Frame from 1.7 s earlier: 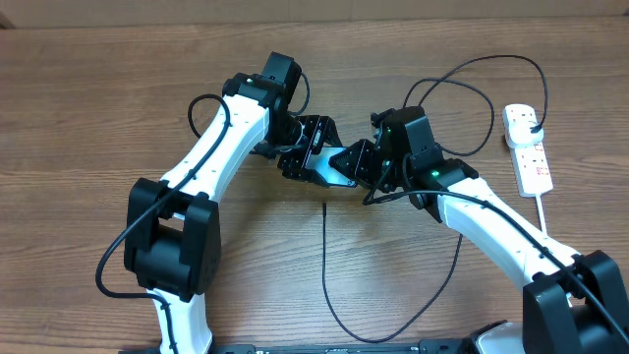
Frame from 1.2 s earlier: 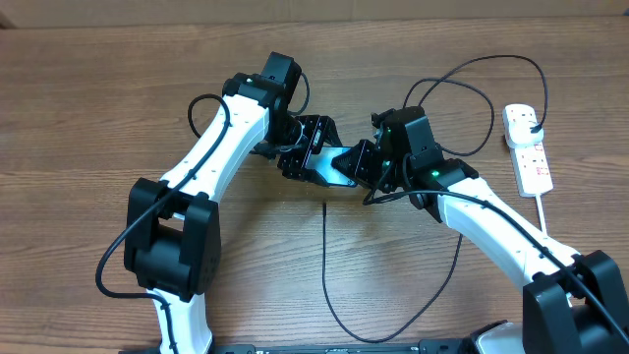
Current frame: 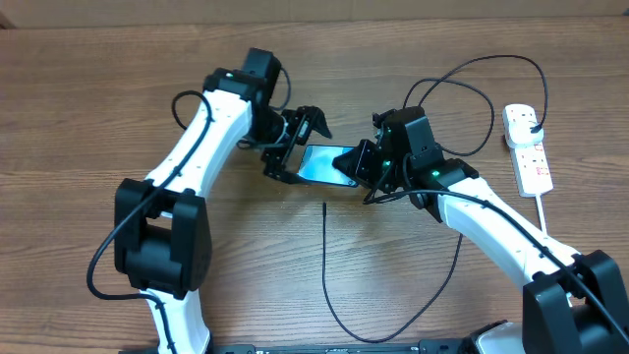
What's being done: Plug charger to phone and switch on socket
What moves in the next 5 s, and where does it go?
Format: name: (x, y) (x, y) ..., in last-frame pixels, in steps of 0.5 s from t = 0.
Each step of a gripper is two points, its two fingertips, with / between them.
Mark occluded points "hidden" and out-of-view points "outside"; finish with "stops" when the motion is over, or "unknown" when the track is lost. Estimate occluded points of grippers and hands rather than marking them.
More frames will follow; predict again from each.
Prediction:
blue-screen smartphone: (329, 165) (347, 153) (343, 112) (344, 91) (341, 87) (338, 90) stops
robot's left gripper: (307, 180)/(327, 136) (286, 163)/(309, 120) (285, 119)/(307, 73) (305, 102)/(327, 56) (304, 101)/(323, 53) (312, 94)/(326, 58) (314, 84)/(321, 67) (314, 84)/(320, 68) (315, 82)/(320, 70) (317, 77)/(318, 74) (318, 76)/(319, 74)
robot's right gripper: (338, 163)/(338, 163) (358, 151)/(358, 151) (359, 113)/(359, 113) (355, 88)/(355, 88) (348, 88)/(348, 88) (341, 90)/(341, 91) stops

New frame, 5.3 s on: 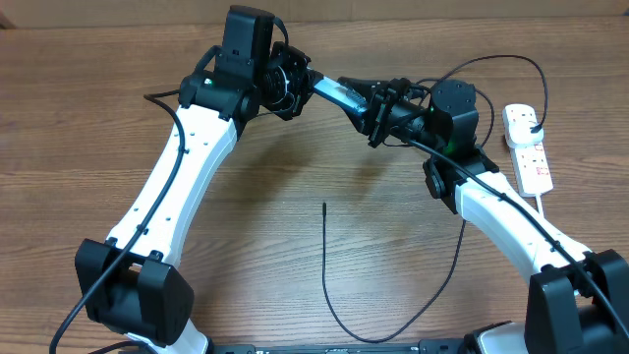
blue-screen smartphone: (336, 92) (339, 93) (278, 73) (251, 76) (242, 77) stops
robot's left gripper: (318, 78)/(318, 77) (315, 78)/(315, 77) (261, 61)/(262, 61) (244, 56)/(244, 56) (238, 55)/(239, 54) stops
robot's right gripper: (340, 84)/(336, 97) (344, 65)/(330, 115) (344, 66)/(334, 114) (335, 87)/(343, 126) (348, 125)/(388, 149) (322, 165)/(370, 173) (318, 187)/(363, 191) (316, 197)/(359, 201) (303, 209)/(346, 210) (310, 214)/(342, 215) (313, 216)/(343, 217)

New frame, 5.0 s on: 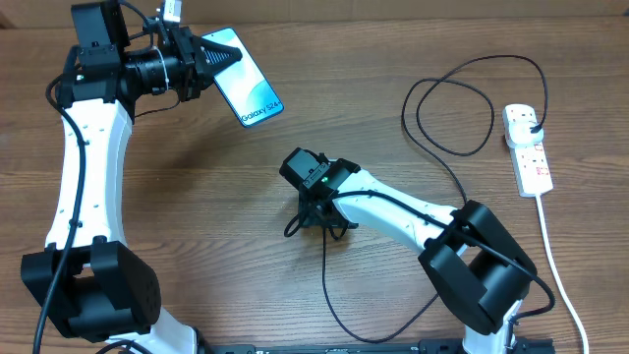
blue-screen smartphone: (242, 78) (242, 79) (243, 80) (243, 81) (238, 79) (215, 72) (198, 56) (192, 46) (205, 49) (220, 52) (225, 53)
black charger cable plug: hidden hidden hidden hidden hidden (275, 166) (256, 140) (253, 129) (254, 126) (255, 120) (259, 115)
robot's left gripper: (239, 55)/(239, 55) (239, 58)/(239, 57) (239, 58)/(239, 58) (239, 58)/(239, 58) (237, 57)/(237, 57) (213, 49)/(213, 48) (194, 29)/(194, 29) (188, 18)/(188, 18) (201, 20)/(201, 20) (220, 22)/(220, 22) (225, 24)/(225, 24)
robot's right gripper: (313, 216)/(343, 217) (323, 218)/(341, 219) (329, 217)/(333, 218) (330, 217)/(330, 217) (325, 205)/(325, 205) (274, 177)/(274, 177) (257, 147)/(257, 147) (256, 139)/(256, 139) (257, 137)/(257, 137) (260, 130)/(260, 130) (262, 127)/(262, 127)

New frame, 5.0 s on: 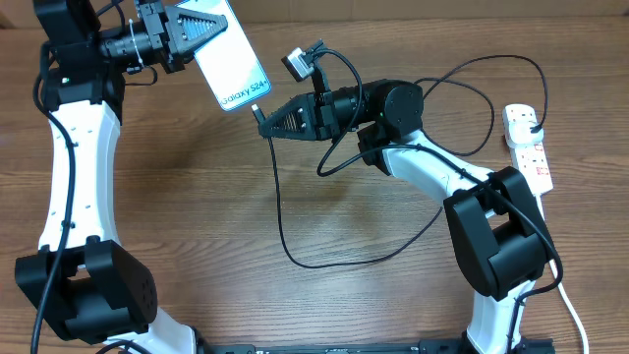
blue-screen smartphone: (225, 53) (227, 55) (229, 56) (232, 56) (235, 58) (230, 58) (228, 58) (247, 72) (298, 116) (324, 145) (328, 156)
black charger cable plug: (259, 115) (258, 114) (258, 114) (259, 114) (260, 117) (255, 120) (254, 119) (270, 131) (309, 168) (328, 191) (331, 200)
robot's left gripper: (225, 24)/(225, 24) (228, 26)/(228, 26) (233, 27)/(233, 26) (234, 27)/(234, 27) (241, 29)/(241, 29) (245, 33)/(245, 33) (229, 30)/(229, 30) (250, 43)/(250, 43) (309, 99)/(309, 99) (331, 133)/(331, 133) (338, 142)/(338, 142)
robot's right gripper: (262, 127)/(262, 127) (262, 125)/(262, 125) (262, 125)/(262, 125) (262, 125)/(262, 125) (262, 127)/(262, 127) (281, 108)/(273, 109) (324, 79)/(325, 104) (342, 134)/(362, 157) (383, 123)/(415, 142) (393, 122)/(427, 140) (393, 124)/(428, 142)

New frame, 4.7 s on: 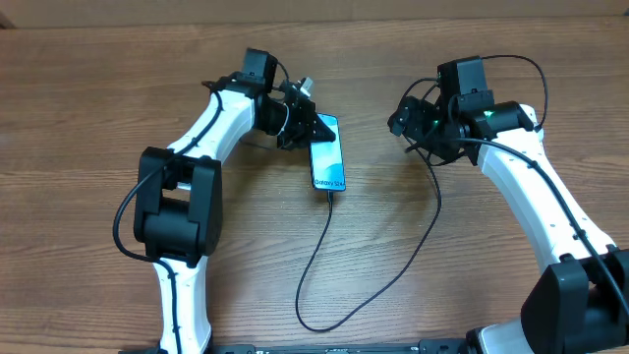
blue-screen smartphone: (327, 152) (329, 159) (328, 166) (328, 170) (328, 172) (328, 174) (327, 176) (328, 176) stops
black charger cable plug: (330, 197) (331, 202) (330, 209) (330, 212) (330, 214) stops
robot's left gripper: (333, 137)/(333, 137) (336, 144)/(336, 144) (334, 155)/(334, 155) (332, 156)/(333, 156) (334, 160)/(334, 160) (330, 162)/(336, 159) (329, 165)/(344, 156) (323, 168)/(343, 156) (318, 171)/(343, 155) (311, 174)/(344, 155) (290, 176)/(329, 163)

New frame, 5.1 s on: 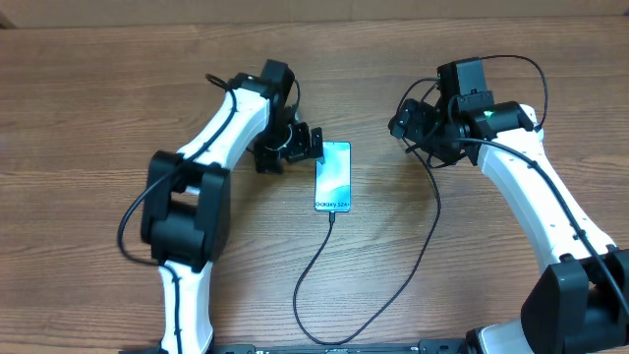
robot's left gripper: (281, 170)/(321, 160) (244, 140)/(295, 135) (235, 143)/(287, 139) stops
robot's right gripper: (393, 125)/(428, 144) (390, 124)/(431, 145) (392, 133)/(433, 154) (392, 134)/(432, 155) (487, 85)/(511, 120) (555, 85)/(582, 120) (540, 101)/(568, 133) (530, 111)/(557, 141) (520, 114)/(547, 142) (510, 114)/(538, 141) (511, 113)/(539, 140)

